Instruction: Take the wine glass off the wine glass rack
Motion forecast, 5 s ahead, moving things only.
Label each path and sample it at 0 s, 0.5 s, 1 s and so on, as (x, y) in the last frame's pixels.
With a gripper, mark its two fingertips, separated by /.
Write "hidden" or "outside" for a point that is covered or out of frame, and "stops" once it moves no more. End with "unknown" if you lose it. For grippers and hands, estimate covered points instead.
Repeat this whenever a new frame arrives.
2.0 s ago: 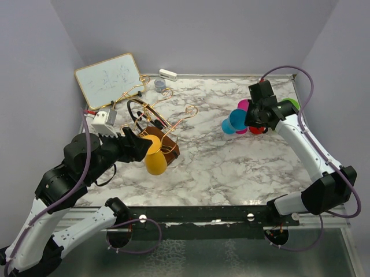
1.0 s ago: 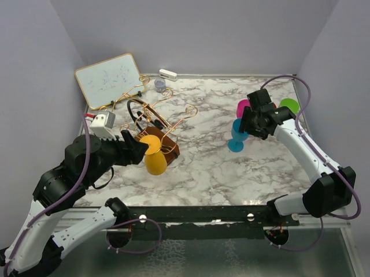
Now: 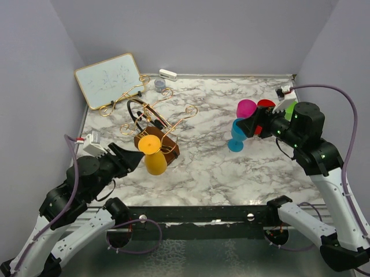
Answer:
yellow wine glass: (154, 158) (154, 158) (154, 158) (154, 157) (149, 156) (145, 155) (146, 156) (151, 158) (152, 151) (149, 134) (159, 112)
robot's left gripper: (136, 156)/(143, 153) (136, 150)/(142, 146) (139, 148)/(146, 144) (140, 148)/(145, 144) (142, 146)/(145, 144) (142, 143)/(142, 142) (141, 145)/(141, 145) (148, 147)/(148, 147) (153, 140)/(153, 140) (148, 124)/(148, 123) (157, 100)/(157, 100)
robot's right gripper: (238, 122)/(253, 119) (238, 122)/(252, 118) (238, 122)/(252, 118) (238, 122)/(252, 118) (238, 122)/(253, 118) (239, 121)/(253, 117) (239, 120)/(253, 116) (239, 120)/(253, 116) (239, 120)/(253, 116) (237, 120)/(251, 116) (231, 122)/(242, 115)

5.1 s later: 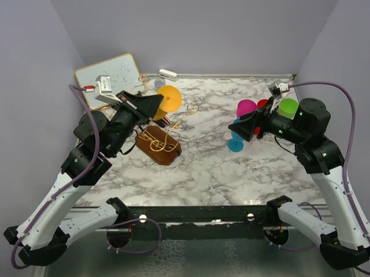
yellow wine glass: (162, 106) (200, 104) (219, 113) (222, 117) (232, 110) (250, 95) (255, 83) (242, 85) (246, 84) (244, 84) (225, 84)
robot's left gripper: (161, 95)/(161, 95) (207, 105)/(207, 105) (216, 114)/(216, 114) (219, 116)/(219, 116) (221, 116)/(221, 117) (197, 113)/(214, 116) (207, 122)/(218, 117) (218, 114)/(224, 105) (225, 112)/(227, 109) (227, 113)/(227, 113) (200, 101)/(201, 101)
robot's right gripper: (230, 125)/(240, 117) (230, 140)/(232, 130) (228, 141)/(229, 131) (227, 138)/(228, 129) (225, 130)/(225, 129) (237, 121)/(238, 120) (240, 110)/(241, 109) (231, 112)/(232, 111) (230, 110)/(230, 109) (231, 112)/(234, 108) (227, 129)/(236, 116)

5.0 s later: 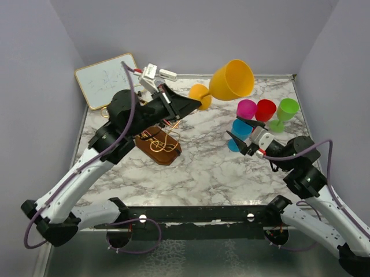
yellow wine glass: (225, 84) (183, 108) (177, 120) (183, 123) (192, 112) (215, 80) (265, 82) (289, 103) (279, 129) (270, 141) (271, 141)
robot's left gripper: (199, 101)/(199, 101) (156, 120)/(156, 120) (148, 127)/(149, 127) (156, 128)/(156, 128) (155, 125)/(164, 128) (142, 123)/(163, 127) (145, 121)/(166, 125) (156, 119)/(177, 123) (159, 121)/(179, 126) (157, 125)/(178, 130) (158, 128)/(178, 133)
robot's right gripper: (227, 129)/(236, 116) (220, 118)/(223, 115) (216, 124)/(221, 115) (206, 123)/(210, 114) (207, 115)/(207, 114) (237, 84)/(238, 84) (276, 63)/(277, 64) (307, 109)/(308, 110) (286, 144)/(287, 145) (279, 147)/(280, 148) (277, 128)/(289, 141)

